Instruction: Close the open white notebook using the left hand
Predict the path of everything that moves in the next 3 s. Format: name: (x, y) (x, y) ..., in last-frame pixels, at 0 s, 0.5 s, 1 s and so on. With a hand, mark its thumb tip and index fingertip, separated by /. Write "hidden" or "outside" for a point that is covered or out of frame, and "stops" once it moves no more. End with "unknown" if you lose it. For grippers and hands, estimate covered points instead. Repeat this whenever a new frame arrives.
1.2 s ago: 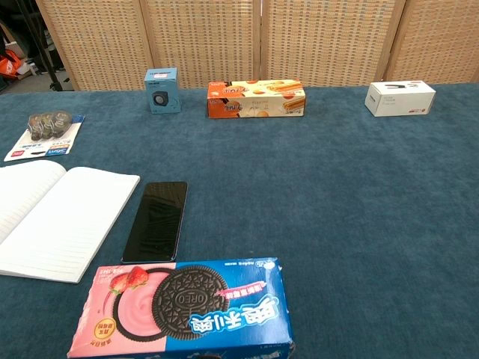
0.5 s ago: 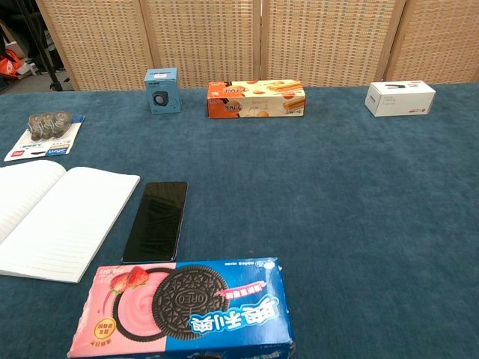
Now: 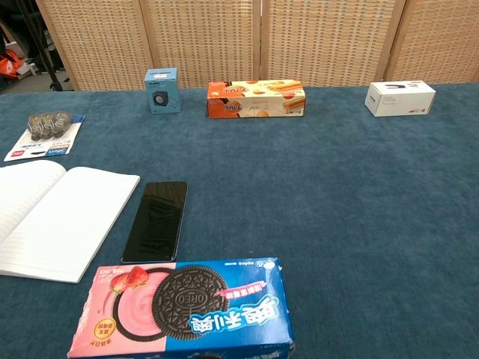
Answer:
white notebook with yellow spine: (31, 216) (31, 216) (32, 215) (37, 207) (47, 195) (65, 207) (74, 216)
left robot hand: outside outside outside outside (13, 165)/(15, 145) (54, 163)/(52, 140) (31, 104)/(25, 81)

